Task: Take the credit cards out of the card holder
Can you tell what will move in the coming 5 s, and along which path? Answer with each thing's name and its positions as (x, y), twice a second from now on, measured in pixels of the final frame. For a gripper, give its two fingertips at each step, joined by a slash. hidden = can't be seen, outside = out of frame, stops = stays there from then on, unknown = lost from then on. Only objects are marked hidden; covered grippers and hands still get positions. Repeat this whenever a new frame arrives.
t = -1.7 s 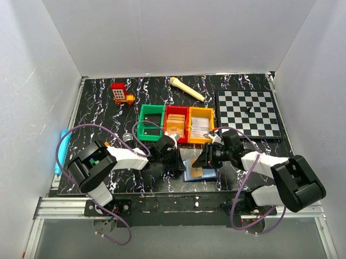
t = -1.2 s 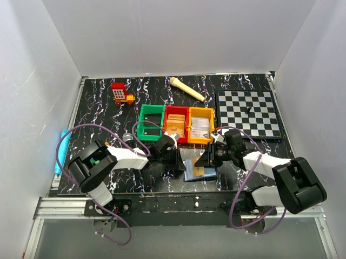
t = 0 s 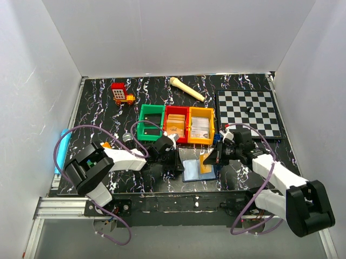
orange credit card: (205, 163) (205, 161) (194, 172) (190, 175) (188, 174) (185, 171) (185, 170) (185, 170) (186, 169) (183, 149) (177, 130)
robot's left gripper: (183, 168)/(184, 168) (182, 150)/(189, 151) (180, 156)/(182, 162) (183, 167)/(183, 171) (182, 169)/(182, 169) (177, 166)/(177, 167) (177, 166)/(177, 167) (177, 166)/(177, 166) (177, 163)/(177, 168) (150, 144)/(157, 147) (145, 145)/(152, 147)
robot's right gripper: (203, 162)/(203, 162) (206, 159)/(206, 159) (191, 171)/(191, 171) (187, 175)/(187, 175) (186, 175)/(187, 171) (188, 171)/(190, 166) (188, 166)/(189, 163) (188, 165)/(189, 163) (188, 164)/(188, 164) (188, 140)/(188, 140) (179, 128)/(179, 128)

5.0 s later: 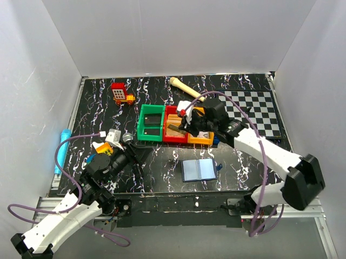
robot's right gripper: (178, 127)/(178, 127) (176, 126)/(176, 126) (177, 130)/(177, 130) (176, 131)/(176, 131) (176, 135)/(176, 135) (175, 131)/(175, 131) (174, 126)/(174, 126) (174, 125)/(174, 125) (174, 125)/(174, 125) (175, 125)/(176, 124) (176, 126)/(177, 120)

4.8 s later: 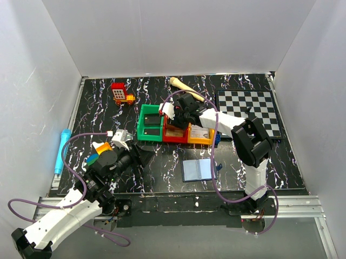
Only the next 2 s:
robot's left gripper: (146, 150)/(154, 151) (146, 150)/(154, 151) (146, 150)/(154, 151) (145, 150)/(155, 151) (138, 148)/(155, 144)
robot's right gripper: (176, 127)/(177, 121) (176, 122)/(178, 116) (177, 119)/(180, 113) (182, 108)/(192, 97) (205, 142)/(221, 138)

